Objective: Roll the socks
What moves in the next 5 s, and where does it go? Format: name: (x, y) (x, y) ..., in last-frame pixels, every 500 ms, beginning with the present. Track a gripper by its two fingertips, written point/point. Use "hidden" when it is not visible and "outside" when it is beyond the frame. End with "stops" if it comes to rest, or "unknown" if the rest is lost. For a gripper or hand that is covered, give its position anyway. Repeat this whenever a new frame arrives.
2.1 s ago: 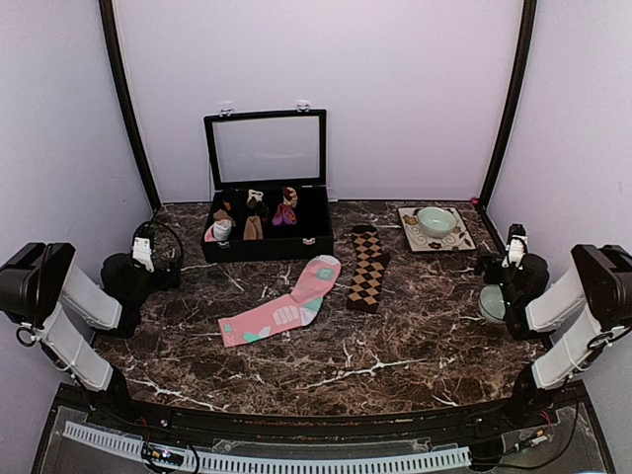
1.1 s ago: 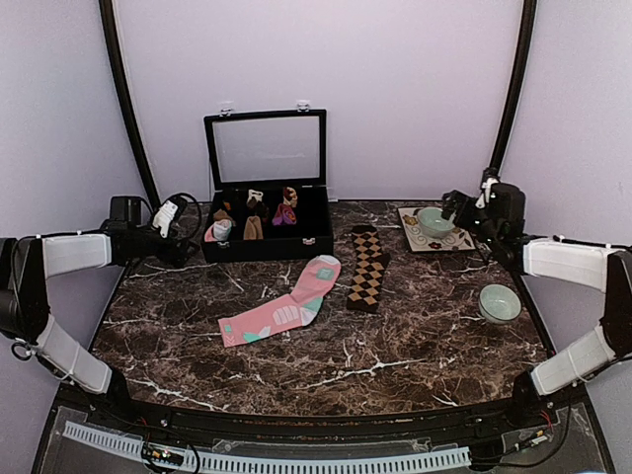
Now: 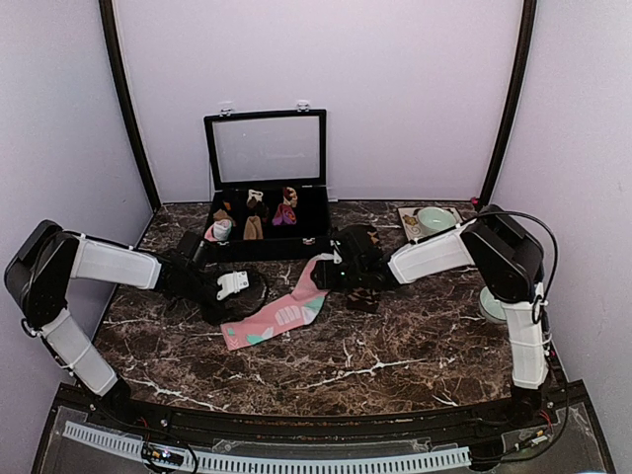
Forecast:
pink sock with mint patches: (287, 308) (309, 313) (325, 315) (325, 315) (328, 313) (335, 306) (340, 302) (341, 301) (342, 300) (342, 300) (347, 295)
brown argyle sock: (368, 269) (373, 268) (380, 267) stops
robot's left gripper: (238, 296)/(242, 318) (270, 317)/(270, 339) (286, 320)/(284, 342) (275, 313)/(274, 333) (278, 329)/(273, 350) (273, 310)/(270, 337) (248, 288)/(249, 318) (240, 296)/(240, 329) (252, 307)/(246, 343) (270, 318)/(261, 352) (292, 331)/(276, 366)
robot's right gripper: (314, 274)/(333, 274) (336, 269)/(354, 270) (355, 261)/(377, 264) (335, 284)/(350, 282) (340, 278)/(353, 276) (326, 288)/(353, 273) (300, 356)/(312, 332) (296, 361)/(301, 346) (305, 356)/(307, 352) (310, 357)/(312, 354) (328, 344)/(328, 344)

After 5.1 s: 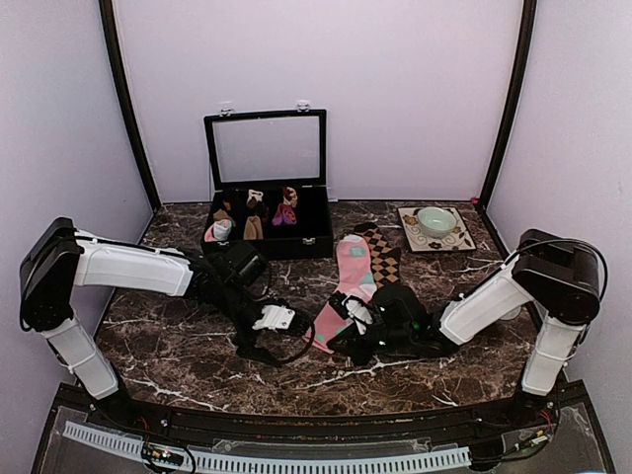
pink sock with mint patches: (348, 294) (348, 294) (348, 294) (348, 295) (349, 300) (349, 307) (349, 307) (349, 307) (352, 306) (356, 300) (357, 300)
robot's left gripper: (296, 332)/(280, 366) (313, 334)/(302, 355) (317, 334)/(306, 354) (315, 341)/(312, 346) (323, 346)/(321, 349) (316, 356)/(315, 359) (317, 356)/(317, 358) (317, 355)/(316, 359) (303, 327)/(298, 352) (316, 337)/(302, 366) (327, 344)/(313, 367)
robot's right gripper: (329, 344)/(329, 344) (331, 343)/(331, 343) (332, 342)/(332, 342) (336, 344)/(337, 344) (347, 346)/(353, 335) (341, 374)/(345, 358) (336, 372)/(339, 359) (335, 367)/(335, 365) (344, 363)/(344, 363) (349, 352)/(349, 352) (349, 351)/(349, 351)

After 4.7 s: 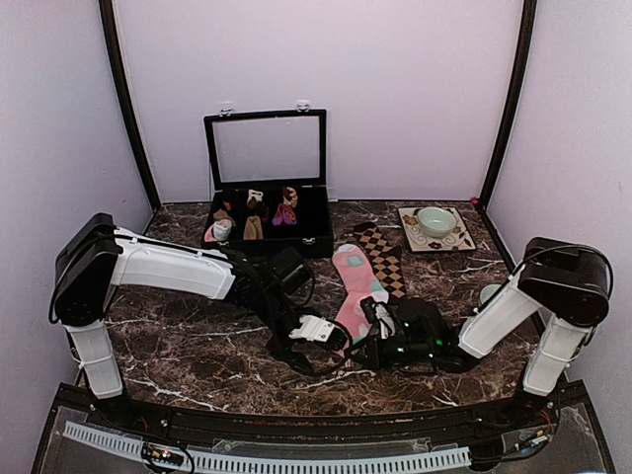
pink sock with mint patches: (357, 300) (357, 299) (357, 299) (358, 299) (358, 300) (352, 305) (346, 311) (346, 311) (346, 310) (350, 307) (352, 304)
robot's left gripper: (325, 344)/(312, 369) (331, 341)/(316, 366) (336, 339)/(323, 362) (336, 339)/(331, 348) (329, 344)/(328, 346) (322, 364)/(322, 365) (323, 366)/(323, 367) (322, 366)/(321, 368) (317, 352)/(308, 365) (299, 331)/(288, 355) (324, 345)/(312, 366)
robot's right gripper: (347, 352)/(347, 352) (349, 351)/(349, 351) (349, 353)/(349, 353) (349, 352)/(350, 352) (366, 356)/(373, 354) (355, 384)/(361, 368) (329, 384)/(332, 368) (330, 375)/(332, 364) (332, 367)/(332, 366) (343, 356)/(344, 355) (346, 354)/(346, 354)

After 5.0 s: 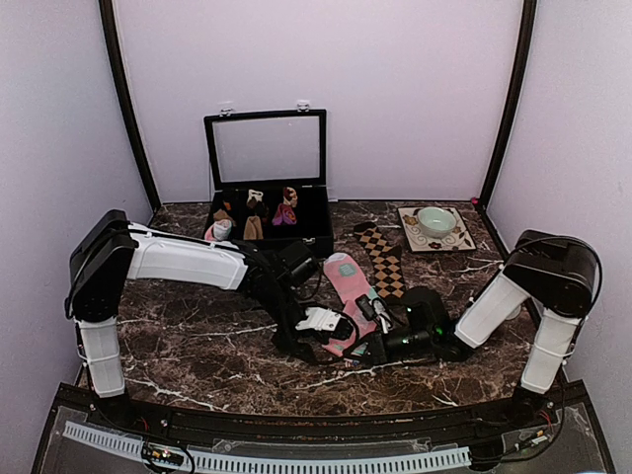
pink sock with mint patches: (353, 304) (353, 304) (350, 306) (342, 310) (334, 315) (331, 313) stops
robot's left gripper: (327, 343)/(316, 364) (332, 345)/(325, 359) (335, 348)/(334, 349) (322, 357)/(321, 358) (308, 371)/(307, 371) (308, 365)/(308, 366) (317, 358)/(318, 359) stops
robot's right gripper: (346, 354)/(346, 354) (346, 355)/(346, 354) (344, 354)/(348, 352) (365, 339)/(376, 334) (339, 301)/(345, 299) (329, 284)/(335, 282) (367, 296)/(376, 286) (354, 371)/(356, 355) (331, 367)/(332, 354) (333, 364)/(334, 352) (329, 358)/(330, 344)

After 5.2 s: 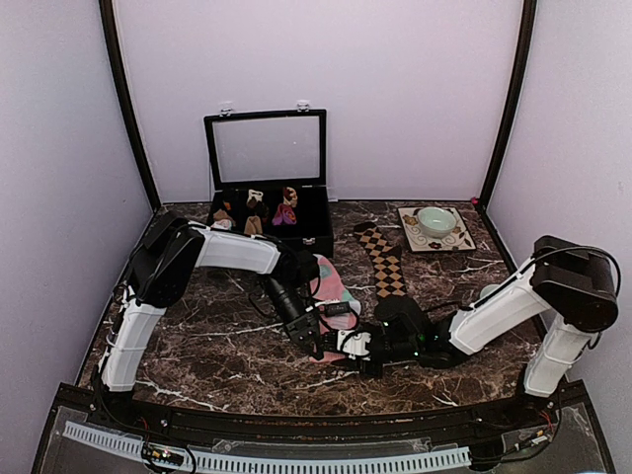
robot's left gripper: (318, 357)/(318, 358) (318, 357)/(318, 358) (291, 349)/(292, 354) (309, 344)/(305, 358) (322, 339)/(317, 352) (323, 348)/(322, 351) (324, 344)/(319, 357) (326, 347)/(326, 349) stops
robot's right gripper: (333, 362)/(334, 349) (335, 363)/(337, 355) (335, 356)/(335, 355) (338, 352)/(338, 351) (339, 351)/(339, 351) (341, 351)/(342, 350) (341, 351)/(341, 351) (340, 352)/(341, 351) (352, 352)/(355, 348) (357, 357)/(362, 345) (341, 358)/(344, 343)

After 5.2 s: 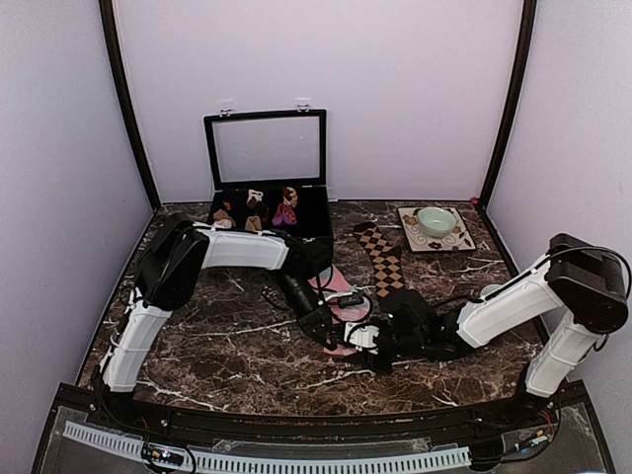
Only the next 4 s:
robot's left gripper: (329, 348)/(330, 349) (319, 345)/(321, 351) (296, 331)/(296, 349) (330, 335)/(323, 359) (335, 333)/(329, 353) (335, 334)/(332, 350) (334, 345)/(334, 347) (318, 357)/(318, 359) (319, 359)/(319, 360)
robot's right gripper: (344, 358)/(345, 345) (340, 346)/(341, 342) (341, 344)/(342, 343) (342, 343)/(343, 342) (345, 343)/(346, 343) (344, 343)/(345, 343) (347, 349)/(358, 337) (378, 321)/(402, 308) (369, 350)/(380, 326)

